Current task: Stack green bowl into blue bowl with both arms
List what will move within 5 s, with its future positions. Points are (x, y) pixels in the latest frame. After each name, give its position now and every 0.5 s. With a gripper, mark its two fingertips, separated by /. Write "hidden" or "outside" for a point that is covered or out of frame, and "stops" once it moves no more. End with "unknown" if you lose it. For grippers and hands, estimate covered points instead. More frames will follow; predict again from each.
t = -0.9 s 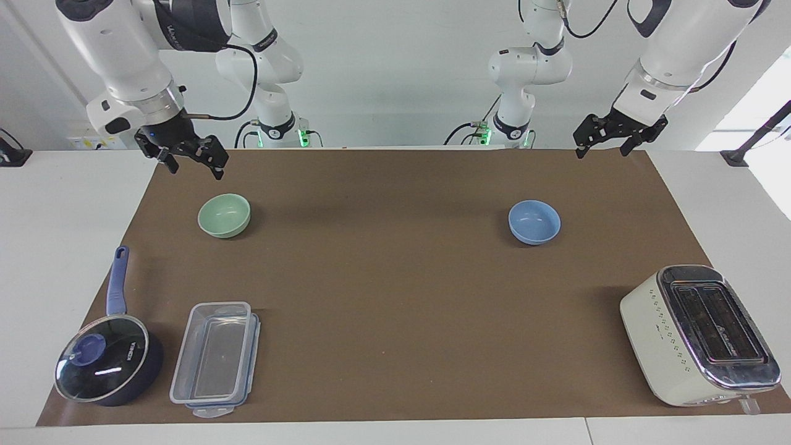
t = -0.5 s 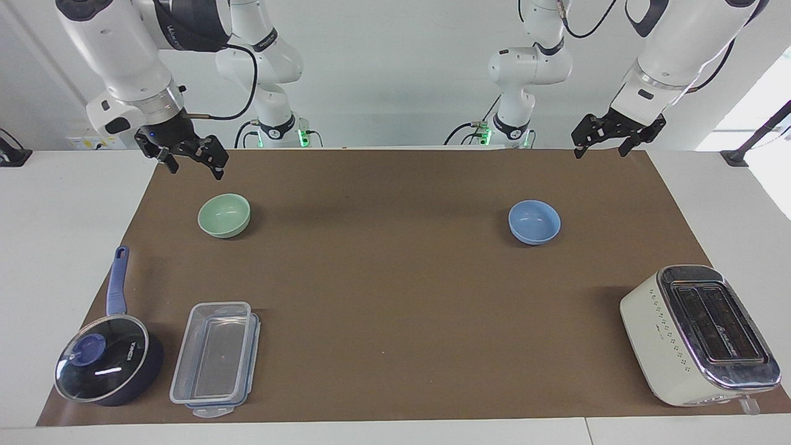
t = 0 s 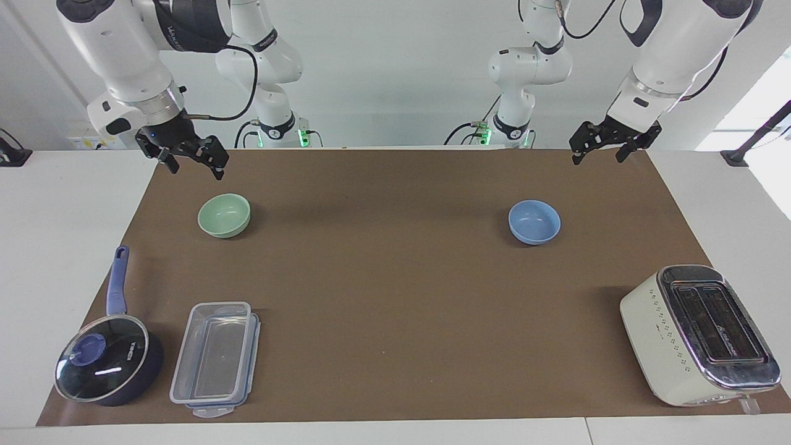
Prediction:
green bowl: (224, 216) (224, 216) (224, 216) (224, 216) (224, 216) (224, 216) (225, 216) (221, 214) (257, 206) (309, 200) (380, 206)
blue bowl: (534, 222) (534, 222) (534, 222) (532, 222) (525, 221) (479, 217) (412, 215) (403, 220) stops
robot's left gripper: (578, 162)/(619, 159) (560, 193)/(595, 191) (542, 218)/(574, 218) (538, 217)/(564, 219) (549, 220)/(551, 220) (507, 220)/(509, 220) (425, 212)/(426, 211) (423, 219)/(424, 219) (420, 221)/(429, 220) (484, 209)/(515, 202) (580, 168)/(617, 165)
robot's right gripper: (177, 170)/(219, 176) (166, 185)/(206, 189) (177, 203)/(213, 206) (178, 219)/(211, 221) (186, 219)/(217, 220) (192, 221)/(222, 217) (198, 222)/(214, 220) (198, 220)/(199, 220) (232, 208)/(234, 208) (280, 206)/(281, 206) (355, 216)/(356, 215)

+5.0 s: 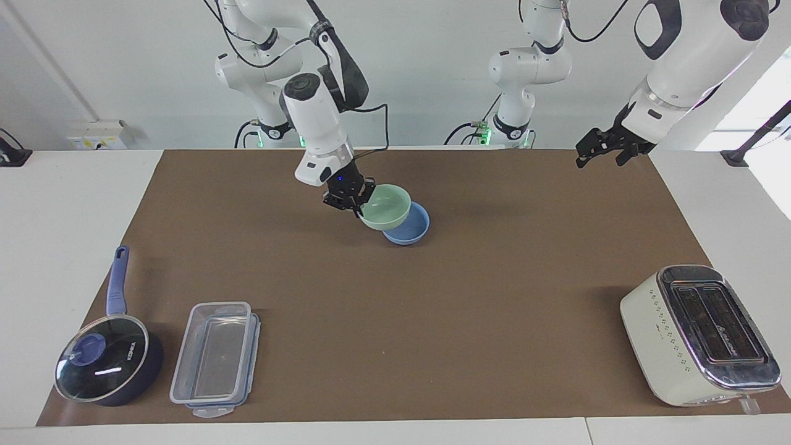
green bowl: (384, 206) (403, 210) (405, 210) (404, 219) stops
robot's right gripper: (358, 216)/(360, 216) (379, 220)/(380, 219) (382, 219)/(383, 219) (369, 222)/(393, 214) (314, 203)/(348, 196) (253, 203)/(290, 203) (206, 191)/(246, 195) (188, 179)/(231, 185) stops

